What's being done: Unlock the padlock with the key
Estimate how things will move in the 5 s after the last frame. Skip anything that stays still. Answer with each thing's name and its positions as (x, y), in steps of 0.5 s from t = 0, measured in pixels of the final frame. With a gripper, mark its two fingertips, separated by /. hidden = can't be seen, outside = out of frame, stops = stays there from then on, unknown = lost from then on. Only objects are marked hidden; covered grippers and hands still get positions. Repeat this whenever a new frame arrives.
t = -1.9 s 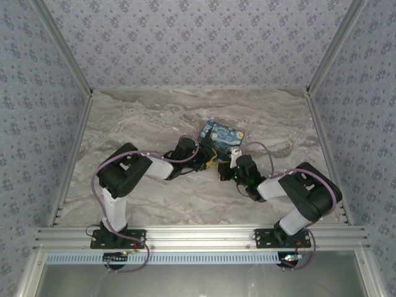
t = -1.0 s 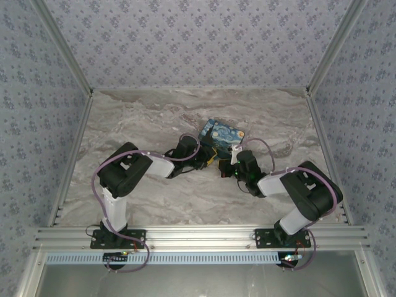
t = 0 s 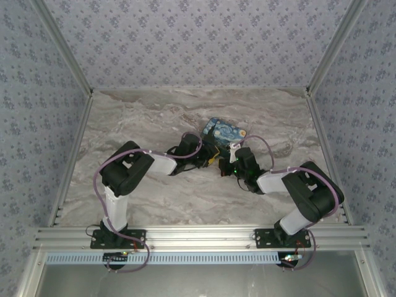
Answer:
robot's left gripper: (215, 158)/(218, 153) (217, 157)/(219, 154) (217, 156)/(219, 153) (216, 155)/(218, 152) (206, 155)/(213, 146) (204, 157)/(207, 150) (211, 157)/(213, 151) (213, 155)/(214, 150) stops
robot's right gripper: (219, 161)/(219, 161) (221, 159)/(221, 159) (219, 158)/(220, 158) (219, 157)/(219, 157) (219, 154)/(219, 154) (219, 155)/(219, 155) (217, 156)/(218, 156) (217, 157)/(217, 157) (216, 156)/(219, 157) (221, 154)/(230, 155) (215, 160)/(235, 146)

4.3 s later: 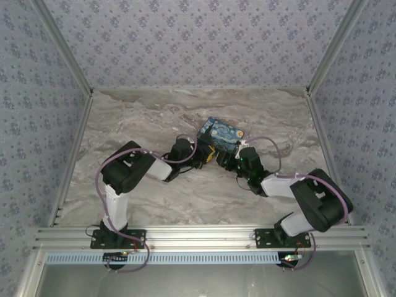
robot's right gripper: (218, 155)/(225, 157) (219, 156)/(238, 148) (217, 167)/(232, 148) (220, 171)/(229, 152) (219, 167)/(223, 157) (215, 161)/(218, 154) (215, 158)/(216, 156) stops

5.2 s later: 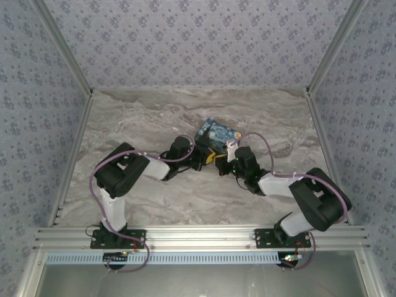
robot's left gripper: (213, 155)/(214, 154) (213, 158)/(213, 157) (213, 159)/(213, 158) (209, 158)/(209, 157) (206, 160)/(207, 159) (206, 159)/(207, 159) (207, 159)/(207, 158) (207, 159)/(208, 158) (207, 157)/(208, 156) stops
robot's right gripper: (215, 158)/(216, 158) (218, 160)/(225, 157) (217, 171)/(223, 165) (213, 175)/(219, 166) (211, 173)/(218, 165) (210, 169)/(215, 162) (209, 168)/(213, 161) (210, 165)/(213, 161) (210, 162)/(211, 162) stops

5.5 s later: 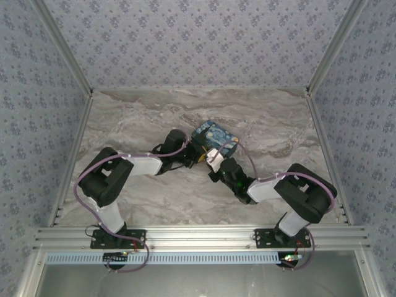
blue Starry Night tin box: (215, 140) (214, 139) (214, 139) (213, 139) (214, 137) (216, 136) (221, 136) stops
small blue padlock: hidden hidden (208, 153) (208, 154) (209, 155) (213, 155) (220, 155) stops
robot's left gripper: (206, 154)/(207, 153) (205, 153)/(206, 152) (206, 152)/(206, 151) (205, 152)/(206, 151) (205, 161)/(208, 156) (193, 154)/(199, 144) (183, 142)/(190, 132) (182, 140)/(189, 130) (185, 134)/(194, 124) (193, 128)/(204, 120) (200, 126)/(211, 118)
robot's right gripper: (209, 159)/(209, 159) (208, 158)/(208, 158) (209, 157)/(209, 157) (209, 158)/(209, 157) (212, 160)/(212, 160) (214, 161)/(214, 161) (220, 161)/(220, 161) (226, 164)/(232, 166) (232, 156)/(246, 161) (233, 159)/(248, 165) (233, 160)/(248, 166)

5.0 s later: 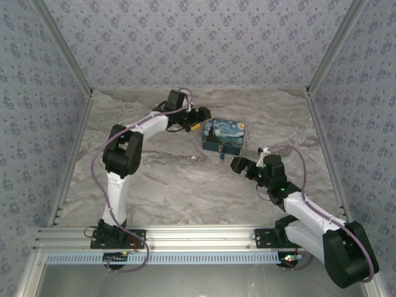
blue Starry Night tin box: (223, 135) (221, 138) (219, 141) (218, 141) (217, 141) (215, 142) (214, 142) (214, 142) (214, 141) (215, 141) (220, 144)
small blue padlock: (222, 156) (222, 159) (221, 161) (220, 160) (220, 160) (221, 159) (222, 159) (223, 158) (225, 156) (228, 155) (233, 157)
robot's left gripper: (200, 126)/(211, 118) (200, 132)/(209, 126) (194, 138)/(203, 133) (193, 139)/(202, 134) (193, 139)/(201, 134) (190, 144)/(198, 138) (189, 146)/(197, 140) stops
robot's right gripper: (233, 160)/(248, 166) (232, 163)/(247, 169) (225, 160)/(235, 163) (221, 160)/(226, 162) (220, 160)/(222, 161) (223, 160)/(224, 160) (224, 159)/(224, 160) (224, 158)/(224, 159) (226, 156)/(226, 156) (229, 155)/(229, 155) (234, 158)/(235, 158)

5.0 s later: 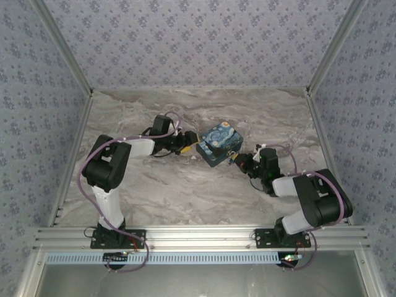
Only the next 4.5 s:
blue Starry Night tin box: (220, 144) (219, 142) (220, 141) (222, 140) (225, 139) (225, 139) (223, 140) (216, 140) (210, 139) (209, 139)
small blue padlock: (233, 157) (234, 156) (234, 154) (234, 154) (233, 154) (235, 153) (239, 152) (239, 153) (224, 169) (217, 182)
small metal key: (230, 163) (230, 161) (230, 159) (230, 159) (230, 159) (232, 158) (235, 157) (237, 158) (224, 175) (217, 189)
robot's left gripper: (189, 148)/(198, 141) (188, 148)/(197, 141) (186, 149)/(196, 142) (188, 153)/(201, 145) (191, 149)/(205, 142) (198, 148)/(213, 142) (196, 150)/(210, 144) (186, 149)/(200, 142) (173, 132)/(187, 125) (153, 129)/(169, 121)
robot's right gripper: (234, 158)/(235, 158) (234, 156)/(234, 157) (236, 152)/(237, 153) (235, 153)/(236, 153) (233, 154)/(234, 154) (235, 153)/(235, 154) (241, 151)/(241, 152) (241, 152)/(241, 152) (225, 167)/(225, 168) (217, 183)/(218, 183)

